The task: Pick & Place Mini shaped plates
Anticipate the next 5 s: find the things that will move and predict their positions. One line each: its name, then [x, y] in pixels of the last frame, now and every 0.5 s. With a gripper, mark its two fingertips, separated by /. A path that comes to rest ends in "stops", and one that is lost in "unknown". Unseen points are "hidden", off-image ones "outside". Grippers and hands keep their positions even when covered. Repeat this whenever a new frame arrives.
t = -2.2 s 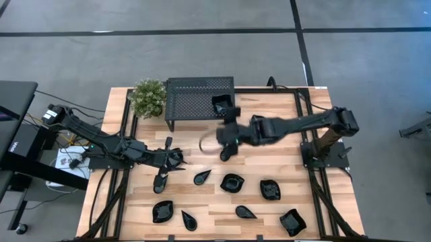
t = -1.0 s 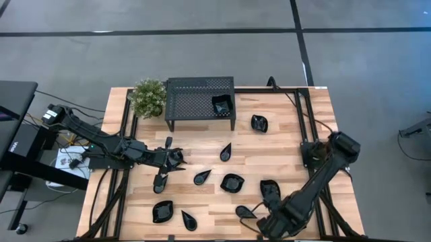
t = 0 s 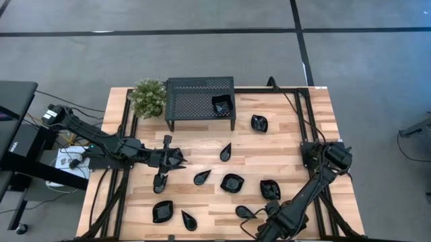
black square mini plate: [293, 222] [293, 222] [293, 222] [292, 222] [288, 220] [270, 200] [240, 146] [223, 104] stops
robot's right gripper: [282, 230]/[287, 228] [282, 228]/[287, 225] [279, 226]/[285, 224] [280, 224]/[285, 221] [280, 222]/[281, 222] [260, 214]/[260, 213] [229, 153]/[230, 153] [217, 115]/[217, 115] [220, 106]/[220, 105] [218, 113]/[219, 108] [230, 128]/[230, 122]

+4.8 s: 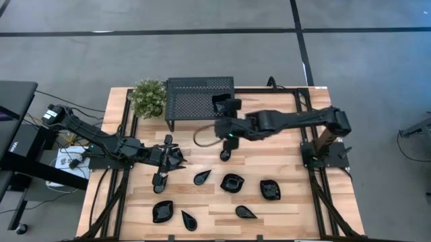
black leaf-shaped mini plate: [173, 158] [173, 158] [173, 158] [173, 158] [173, 158] [173, 158] [172, 157] [173, 156] [181, 150] [186, 126] [174, 103]
robot's left gripper: [187, 162]/[186, 167] [187, 162]/[186, 167] [196, 161]/[196, 166] [187, 166]/[188, 170] [180, 159]/[182, 163] [180, 160]/[182, 164] [177, 159]/[179, 163] [178, 160]/[179, 163] [188, 166]/[188, 166] [193, 134]/[193, 134] [179, 105]/[179, 105]
robot's right gripper: [220, 124]/[220, 118] [232, 140]/[233, 134] [225, 154]/[225, 148] stops

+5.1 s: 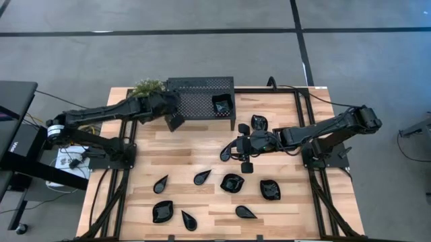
black leaf-shaped mini plate: [162, 211] [162, 211] [162, 211] [162, 211] [162, 211] [162, 211] [162, 211] [172, 204] [179, 155] [178, 115] [174, 99]
robot's left gripper: [177, 103]/[177, 104] [179, 101]/[179, 101] [180, 99]/[182, 102] [195, 147]/[195, 151] [168, 188]/[168, 192] [167, 194]/[167, 200] [169, 198]/[168, 203] [175, 200]/[175, 200] [184, 143]/[184, 143] [169, 89]/[169, 89] [173, 87]/[173, 87]

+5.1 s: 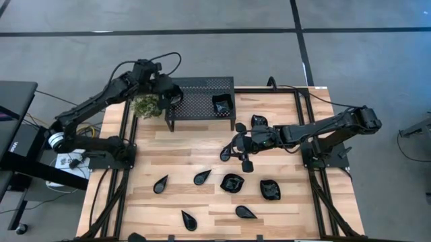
black leaf-shaped mini plate: [259, 124] [259, 124] [259, 124] [259, 124] [259, 124] [259, 124] [259, 124] [259, 124] [259, 124] [257, 130] [242, 146]
robot's left gripper: [175, 86]/[175, 86] [175, 80]/[176, 84] [193, 114]/[193, 119] [194, 168]/[192, 173] [199, 174]/[197, 180] [206, 179]/[204, 184] [208, 172]/[207, 177] stops
robot's right gripper: [224, 156]/[223, 150] [224, 156]/[223, 150] [224, 156]/[224, 150] [224, 157]/[224, 151] [222, 164]/[222, 158] [228, 171]/[228, 166] [251, 143]/[255, 140] [255, 134]/[258, 131] [258, 132]/[261, 129] [259, 135]/[260, 134] [244, 163]/[244, 163]

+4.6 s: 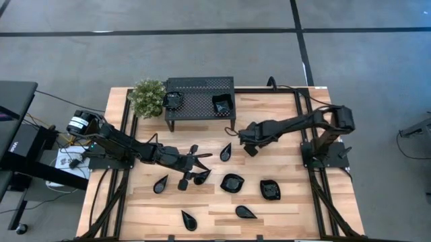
black leaf-shaped mini plate: [256, 131] [239, 150] [222, 170] [215, 171] [213, 171] [213, 170] [211, 174] [210, 176] [203, 170] [189, 149] [180, 121]
robot's left gripper: [209, 171]/[207, 176] [210, 171]/[208, 177] [211, 175]/[208, 181] [211, 172]/[209, 179] [211, 173]/[209, 178] [210, 176]/[210, 176] [208, 181]/[208, 182] [207, 182]/[207, 183] [202, 185]/[202, 186] [184, 140]/[184, 140] [174, 107]/[174, 107]
robot's right gripper: [259, 139]/[259, 139] [237, 169]/[237, 169] [226, 179]/[226, 179] [223, 177]/[223, 177] [220, 175]/[220, 175] [218, 176]/[217, 173] [217, 175]/[216, 171] stops

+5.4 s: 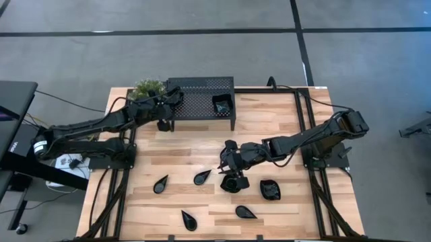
black leaf-shaped mini plate: [232, 183] [232, 183] [232, 183] [232, 183] [232, 183] [232, 183] [231, 180] [230, 174] [229, 172] stops
robot's left gripper: [174, 104]/[174, 104] [173, 101]/[174, 105] [171, 99]/[173, 104] [188, 148]/[187, 152] [189, 174]/[187, 178] [198, 169]/[197, 174] [198, 169]/[197, 174] [199, 169]/[197, 174] [201, 176]/[199, 180] [218, 176]/[216, 183] [222, 179]/[221, 183]
robot's right gripper: [219, 173]/[217, 169] [219, 173]/[218, 169] [219, 173]/[218, 169] [219, 173]/[218, 169] [229, 192]/[228, 188] [236, 199]/[234, 195] [239, 186]/[237, 182] [235, 182]/[235, 182] [228, 182]/[228, 182] stops

